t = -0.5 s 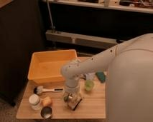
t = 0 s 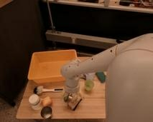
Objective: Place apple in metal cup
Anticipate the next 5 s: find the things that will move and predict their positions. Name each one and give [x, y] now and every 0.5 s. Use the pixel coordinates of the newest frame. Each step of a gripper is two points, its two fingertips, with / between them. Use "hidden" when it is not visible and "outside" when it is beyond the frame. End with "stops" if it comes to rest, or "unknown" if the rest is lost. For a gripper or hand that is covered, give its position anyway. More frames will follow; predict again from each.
robot's right gripper: [63, 99]/[81, 98] [63, 99]/[81, 98] [63, 99]/[81, 98] [63, 99]/[81, 98] [63, 99]/[81, 98] [63, 99]/[81, 98] [53, 103]/[71, 94] [42, 105]/[57, 89] [40, 103]/[54, 88] [42, 103]/[54, 88] [41, 104]/[53, 90]

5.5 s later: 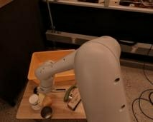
red-yellow apple: [47, 101] [47, 101] [48, 101] [49, 99] [46, 102] [43, 106] [44, 109] [44, 111] [45, 111] [46, 111] [46, 112]
robot's right gripper: [40, 106]/[52, 92] [39, 108]/[51, 94] [42, 107]/[49, 98] [47, 100]/[48, 98] [46, 95]/[47, 94] [42, 103]/[43, 102] [44, 107]/[46, 106] [43, 111]/[45, 109] [37, 117]/[49, 106] [35, 119]/[51, 103] [34, 118]/[50, 102]

